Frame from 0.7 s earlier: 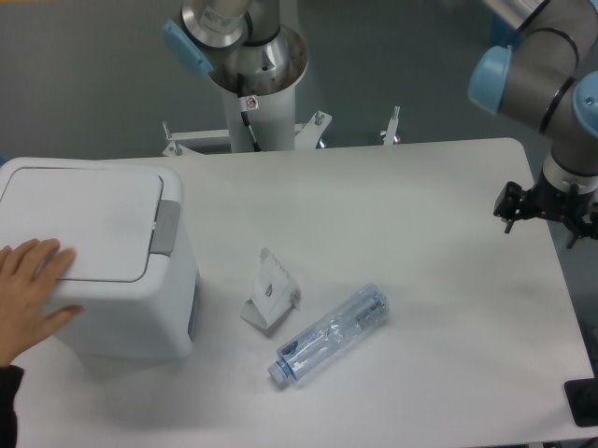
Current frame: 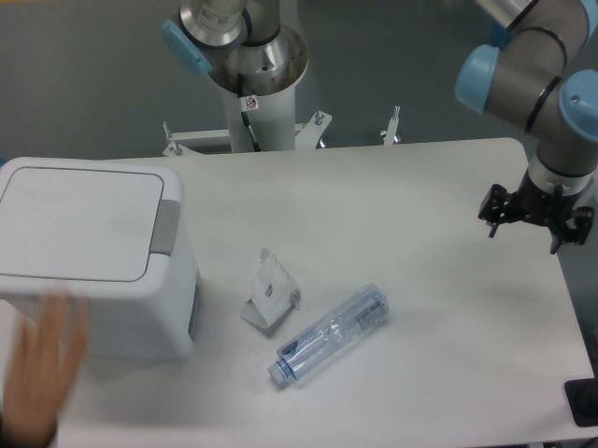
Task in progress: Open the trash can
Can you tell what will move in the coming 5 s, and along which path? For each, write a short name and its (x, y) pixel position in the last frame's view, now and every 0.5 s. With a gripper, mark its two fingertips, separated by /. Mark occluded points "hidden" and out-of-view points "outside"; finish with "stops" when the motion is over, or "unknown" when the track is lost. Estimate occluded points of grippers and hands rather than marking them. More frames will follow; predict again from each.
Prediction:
gripper: (547, 247)/(489, 232) (522, 252)/(463, 243) (475, 249)/(414, 241) (402, 237)/(336, 225) (332, 239)/(262, 221) (259, 255)/(187, 234) (234, 244)/(165, 225) (234, 242)/(166, 226) (238, 243)/(171, 228) (231, 248)/(165, 233) (232, 248)/(165, 232)

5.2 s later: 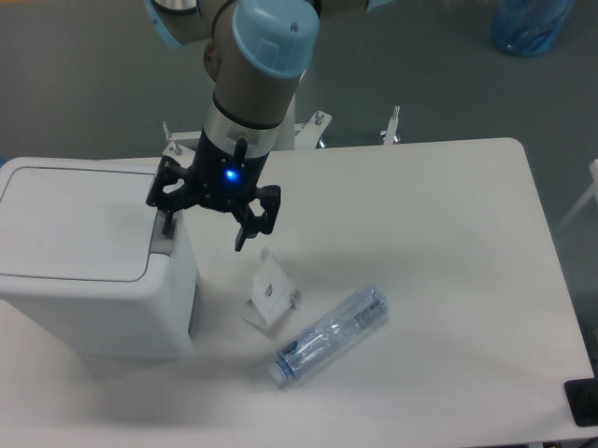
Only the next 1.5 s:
white trash can lid: (77, 224) (28, 210) (7, 203) (7, 203)
gripper: (232, 248)/(165, 233) (243, 249)/(176, 237) (246, 248)/(177, 235) (386, 261)/(314, 256)

